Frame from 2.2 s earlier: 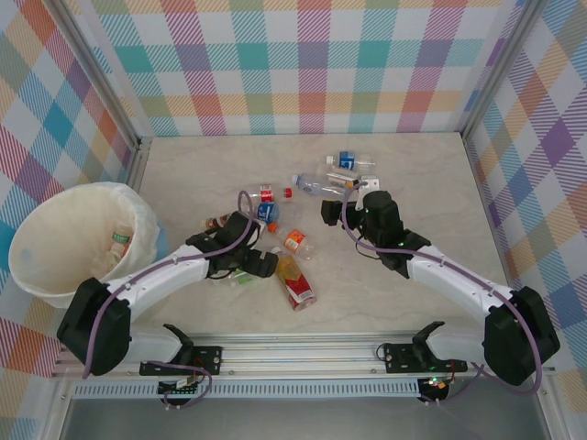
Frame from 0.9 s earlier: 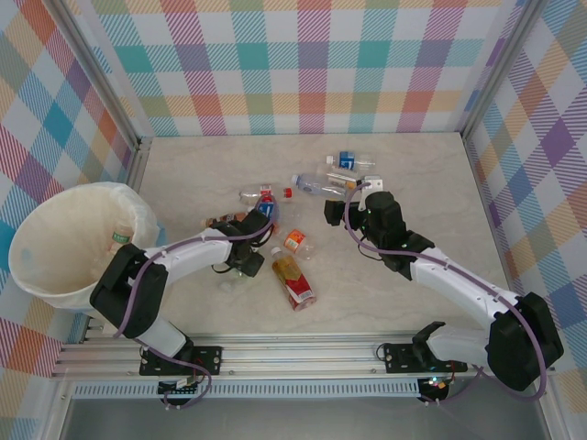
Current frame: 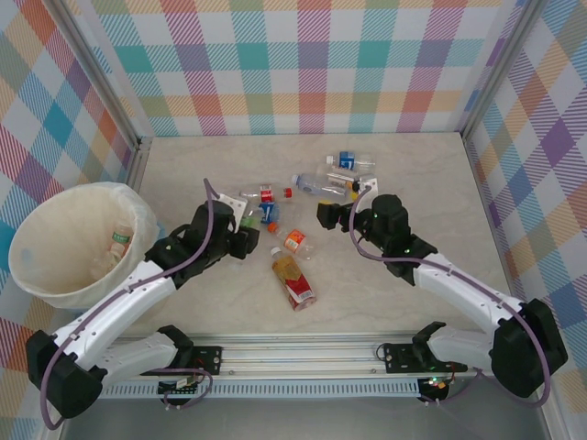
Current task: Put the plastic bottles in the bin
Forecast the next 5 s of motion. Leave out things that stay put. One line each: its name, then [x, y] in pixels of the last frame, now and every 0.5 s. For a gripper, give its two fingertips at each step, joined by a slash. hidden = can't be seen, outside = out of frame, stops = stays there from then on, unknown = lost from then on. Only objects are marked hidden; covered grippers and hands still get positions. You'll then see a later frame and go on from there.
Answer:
green-label bottle: [249, 226] [233, 197] [176, 170] [102, 182] [40, 220] [24, 238] hidden hidden hidden hidden [91, 276]
gold and red bottle: [293, 280] [293, 280] [293, 280] [293, 280] [293, 280] [293, 280] [293, 280] [293, 280] [293, 280] [285, 272] [275, 261]
robot's left gripper: [239, 227]/[254, 232] [223, 190]/[240, 192] [173, 174]/[192, 172] [86, 178]/[106, 167] [33, 228]/[48, 211] [27, 249]/[40, 232] [22, 260]/[50, 220] [77, 214]/[109, 184] [169, 183]/[203, 170] [214, 189]/[246, 182] [216, 200]/[248, 192]
robot's right gripper: [321, 202]/[350, 195] [320, 200]/[348, 187] [321, 200]/[348, 187] [320, 204]/[346, 191] [323, 204]/[350, 190] [324, 205]/[351, 190] [325, 206]/[353, 193] [304, 248]/[330, 235] [290, 296]/[315, 276] [291, 301]/[309, 288] [280, 287]/[295, 273]

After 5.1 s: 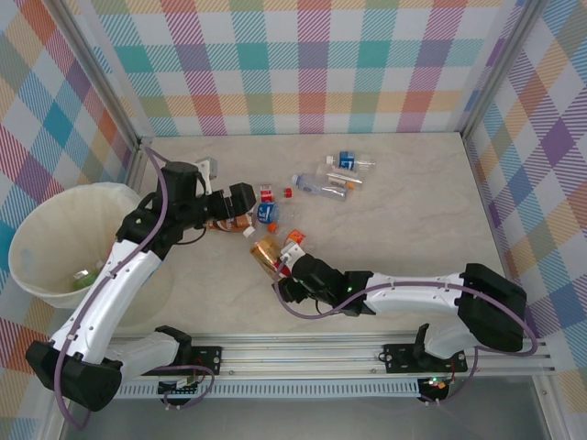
green-label bottle: [91, 276] [91, 276] [91, 276] [91, 276] [91, 276] [91, 276] hidden hidden hidden hidden [133, 271]
gold and red bottle: [272, 259] [260, 231] [251, 231] [247, 230] [245, 228] [228, 215] [175, 203] [112, 201] [92, 199] hidden [147, 222]
bin with white liner: [90, 251] [90, 251] [90, 251] [90, 251] [90, 251] [90, 251] [89, 252] [85, 254] [81, 255] [105, 249] [137, 240]
clear bottle with dark green band: hidden [120, 244] [120, 244] hidden hidden hidden hidden [117, 247] [114, 249] hidden [167, 239]
robot's left gripper: [221, 201]/[251, 194] [230, 209]/[254, 199] [231, 202]/[238, 196] [230, 203]/[235, 199] [221, 195]/[227, 191] [203, 175]/[211, 173] [138, 173]/[149, 169] [65, 180]/[77, 172] [38, 185]/[51, 175] [106, 187]/[117, 180] [101, 193]/[111, 185]
robot's right gripper: [277, 281]/[292, 268] [259, 250]/[274, 236] [253, 255]/[267, 240] [246, 263]/[267, 237] [269, 237]/[296, 215] [289, 227]/[319, 217] [286, 227]/[316, 218] stops

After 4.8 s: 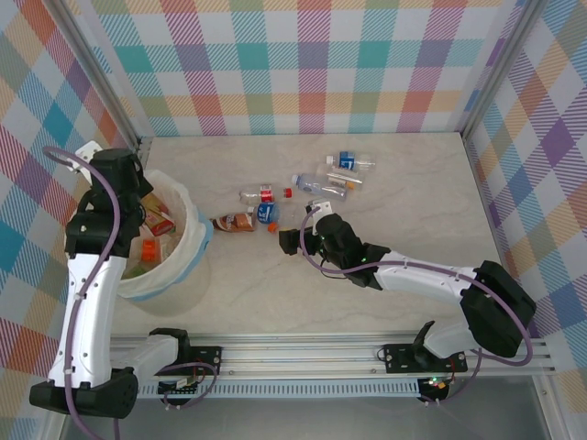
green-label bottle: [136, 270] [130, 272] [125, 272] [122, 272] hidden hidden hidden hidden hidden hidden hidden
gold and red bottle: [150, 209] [142, 243] [139, 256] [138, 261] [138, 261] [138, 261] hidden hidden [138, 261] stops
orange-label bottle: [293, 240] [293, 240] [293, 240] [293, 238] [296, 232] [290, 213] [284, 201] [279, 201] [207, 182] [159, 213] [146, 246]
brown coffee bottle: [229, 223] [229, 223] [229, 223] [229, 223] [229, 223] [230, 226] [227, 237] [227, 236] [230, 228] [229, 231] [228, 236]
Pepsi bottle: [273, 213] [273, 213] [273, 213] [274, 209] [275, 200] stops
red-label cola bottle: [265, 193] [265, 193] [265, 193] [265, 190] [263, 180] [262, 166] [262, 164] [262, 166] [263, 177] [264, 184] [265, 186]
robot's left gripper: [109, 180]/[120, 173] [101, 215]/[114, 203] [76, 234]/[102, 200] [82, 226]/[109, 193] [127, 191]/[156, 167] [192, 174]/[222, 160] [243, 180]/[270, 170] [262, 174]/[268, 171] [191, 154]/[200, 150] [80, 173]/[93, 166] [108, 179]/[154, 164]
robot's right gripper: [284, 230]/[314, 222] [285, 232]/[314, 224] [280, 230]/[308, 220] [296, 252]/[323, 239] [304, 250]/[318, 241] [300, 235]/[313, 227] [289, 225]/[301, 215] [284, 226]/[295, 214] [296, 216]/[324, 198] [299, 219]/[328, 204] [301, 220]/[331, 206]

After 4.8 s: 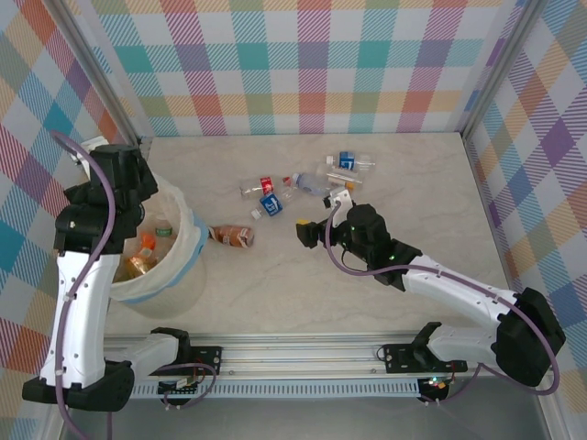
brown coffee bottle: [228, 236] [227, 236] [228, 232] [229, 233] [230, 234] [235, 224] [238, 171] [174, 157] [140, 190] [147, 229] [140, 226]
robot's left gripper: [85, 190]/[130, 171] [201, 157]/[246, 156] [246, 204]/[280, 197] [223, 238]/[245, 215] [226, 250]/[240, 231] [236, 236]/[250, 225] [247, 178]/[264, 174] [171, 171]/[194, 166] [97, 211]/[140, 192] [180, 187]/[221, 180] [257, 190]/[290, 194]
robot's right gripper: [300, 221]/[329, 206] [311, 214]/[343, 204] [328, 218]/[361, 215] [329, 217]/[362, 215] [331, 217]/[364, 215] [331, 220]/[363, 218] [322, 215]/[354, 212] [320, 213]/[351, 210] [319, 214]/[351, 211] [317, 215]/[349, 213] [315, 220]/[344, 213]

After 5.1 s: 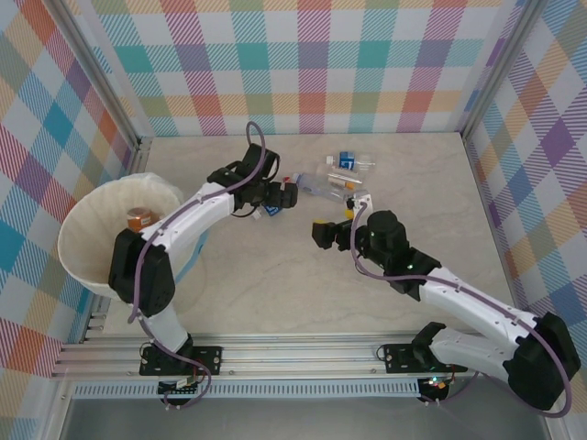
Pepsi bottle: [274, 203] [274, 203] [279, 204] [282, 205] [282, 202] [274, 181] [248, 158] hidden hidden hidden hidden
robot's left gripper: [257, 191]/[289, 195] [259, 197]/[287, 203] [267, 203]/[290, 210] [273, 209]/[288, 214] [273, 212]/[288, 217] [268, 194]/[285, 197] [226, 169]/[246, 171] [149, 182]/[175, 178] [97, 216]/[124, 207] [68, 245]/[112, 223] [127, 213]/[167, 197]
robot's right gripper: [315, 221]/[344, 212] [329, 236]/[356, 218] [330, 263]/[353, 237] [330, 256]/[354, 232] [329, 244]/[358, 228] [316, 231]/[346, 220] [303, 221]/[331, 206] [301, 220]/[327, 205] [297, 218]/[324, 203] [294, 214]/[320, 202] [318, 196]/[345, 185]

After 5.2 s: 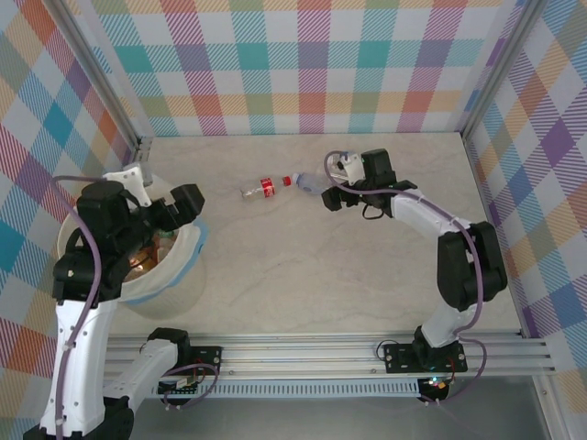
clear unlabelled bottle: [320, 187] [320, 187] [320, 187] [324, 189] [314, 194] [301, 202] [289, 206] [272, 202] [255, 199] [228, 192] hidden
pale-label bottle with yellow cap: [339, 177] hidden hidden hidden hidden hidden [333, 183] [331, 188] [329, 192] [330, 190] [334, 183]
robot's left gripper: [164, 200]/[197, 189] [224, 194]/[251, 190] [228, 192]/[256, 188] [233, 195]/[260, 191] [242, 193]/[268, 186] [267, 188]/[285, 178] [279, 181]/[281, 180] [272, 182]/[278, 180] [248, 174]/[255, 172] [150, 176]/[162, 173] [92, 187]/[106, 180]
robot's right gripper: [326, 196]/[351, 184] [320, 191]/[339, 174] [323, 198]/[338, 183] [328, 206]/[337, 197] [328, 208]/[338, 199] [312, 226]/[319, 217] [297, 236]/[302, 227] [293, 232]/[305, 215] [305, 216]/[329, 198] [315, 207]/[343, 192] [315, 207]/[343, 194]

